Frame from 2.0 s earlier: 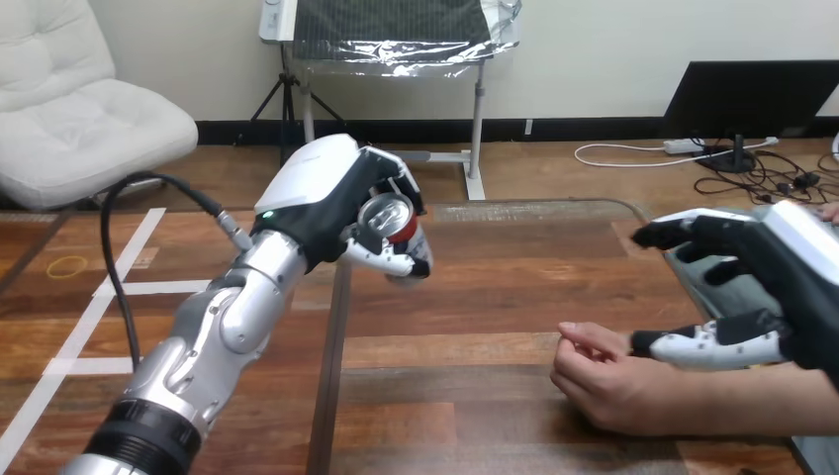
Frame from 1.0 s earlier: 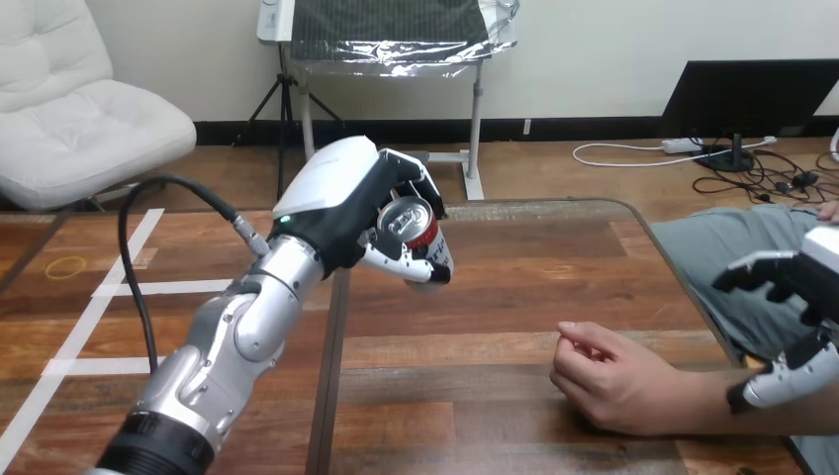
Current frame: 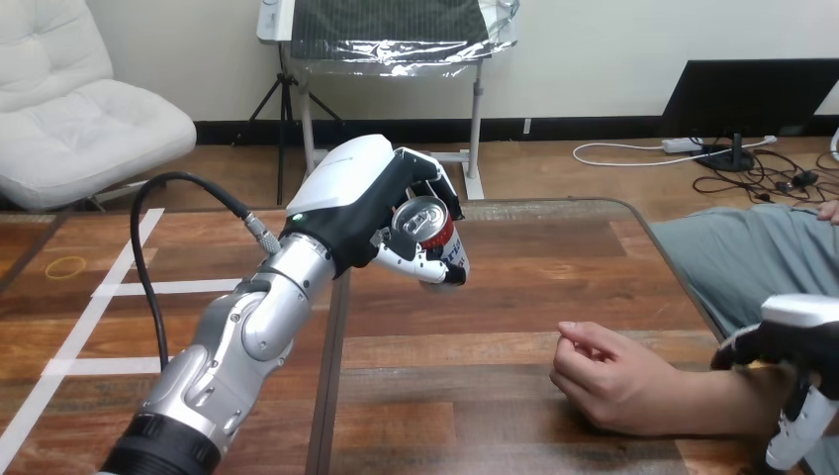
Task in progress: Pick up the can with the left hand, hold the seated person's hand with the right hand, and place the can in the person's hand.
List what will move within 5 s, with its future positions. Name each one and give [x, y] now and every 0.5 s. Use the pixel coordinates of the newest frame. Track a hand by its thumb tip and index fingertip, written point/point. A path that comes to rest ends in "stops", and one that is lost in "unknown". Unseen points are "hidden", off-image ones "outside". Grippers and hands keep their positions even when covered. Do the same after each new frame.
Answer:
red and silver drink can: [431, 241] [429, 250] [426, 256] [425, 260] [423, 260] [421, 260] stops
left robot hand: [461, 277]/[460, 218] [459, 284]/[457, 226] [457, 289]/[455, 232] [455, 293]/[454, 235] [453, 294]/[452, 236] [451, 293]/[449, 235] stops
right robot hand: [763, 470]/[714, 365] [774, 472]/[717, 369] [777, 473]/[719, 370] [775, 473]/[720, 370] [763, 472]/[714, 367] [748, 466]/[706, 367] [737, 464]/[699, 368] stops
person's hand: [560, 327]/[572, 348] [561, 326]/[572, 348] [561, 326]/[572, 348] [561, 327]/[572, 348] [559, 326]/[572, 348] [558, 326]/[572, 348] [557, 329]/[570, 349] [556, 329]/[567, 349] [555, 326]/[563, 344] [554, 321]/[553, 340] [557, 321]/[549, 340]

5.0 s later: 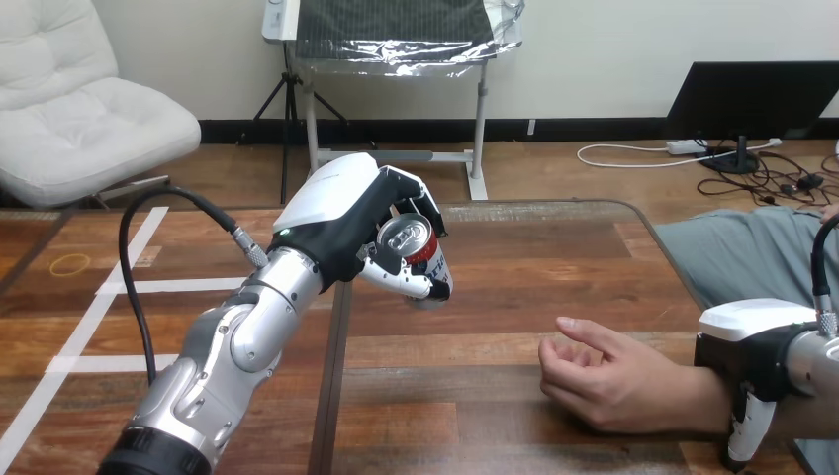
red and silver drink can: [414, 260] [416, 261] [425, 264] [449, 259] [476, 251] [499, 246] [515, 247] [532, 254] [545, 255] [559, 245] [573, 229]
left robot hand: [444, 293]/[443, 235] [446, 294]/[443, 236] [455, 295]/[452, 239] [479, 288]/[473, 232] [507, 279]/[501, 223] [531, 271]/[524, 216] [548, 272]/[540, 219] [563, 278]/[555, 226] [574, 279]/[568, 225] [589, 270]/[584, 216] [604, 257]/[601, 204]
right robot hand: [732, 465]/[696, 367] [732, 465]/[697, 366] [728, 461]/[699, 362] [721, 451]/[695, 351] [716, 443]/[691, 341] [708, 429]/[682, 327] [703, 419]/[676, 316] [703, 412]/[674, 310] [703, 408]/[673, 307] [707, 407]/[678, 304] [712, 397]/[683, 290]
person's hand: [557, 321]/[549, 340] [561, 319]/[545, 341] [569, 311]/[530, 345] [575, 294]/[505, 345] [580, 278]/[486, 344] [579, 252]/[471, 329] [572, 237]/[462, 313] [568, 228]/[464, 297] [573, 217]/[477, 271] [596, 210]/[502, 250] [617, 208]/[517, 231]

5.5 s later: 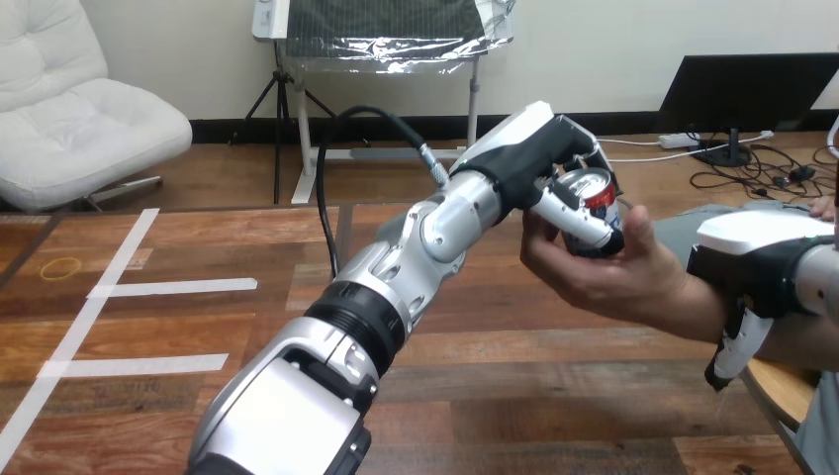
red and silver drink can: [587, 214] [596, 207] [601, 202] [597, 201] [589, 201] [584, 200] [582, 201] [580, 203] [578, 208] stops
left robot hand: [619, 244]/[619, 193] [631, 236]/[628, 185] [637, 232]/[632, 180] [631, 234]/[628, 178] [622, 232]/[623, 175] [616, 230]/[619, 174] [614, 230]/[617, 175] [613, 230]/[618, 175] [611, 229]/[618, 173] [607, 220]/[615, 163] [596, 210]/[602, 148]
right robot hand: [716, 386]/[688, 276] [719, 381]/[687, 264] [719, 374]/[684, 255] [716, 367]/[673, 251] [713, 365]/[659, 248] [712, 366]/[657, 244] [713, 367]/[659, 243] [713, 367]/[659, 244] [712, 363]/[660, 238] [713, 346]/[669, 219] [722, 329]/[683, 201]
person's hand: [638, 206]/[531, 213] [620, 231]/[539, 206] [593, 253]/[546, 203] [556, 263]/[548, 205] [534, 257]/[544, 206] [525, 251]/[540, 205] [521, 249]/[538, 206] stops

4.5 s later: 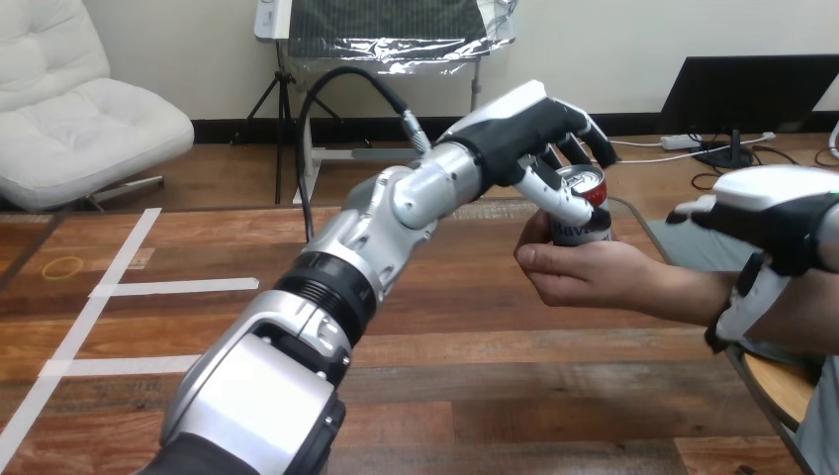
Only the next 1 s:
left robot hand: [607, 220]/[615, 163] [596, 210]/[602, 148] [585, 206]/[590, 143]
right robot hand: [713, 346]/[669, 219] [722, 329]/[683, 201] [722, 318]/[686, 186]

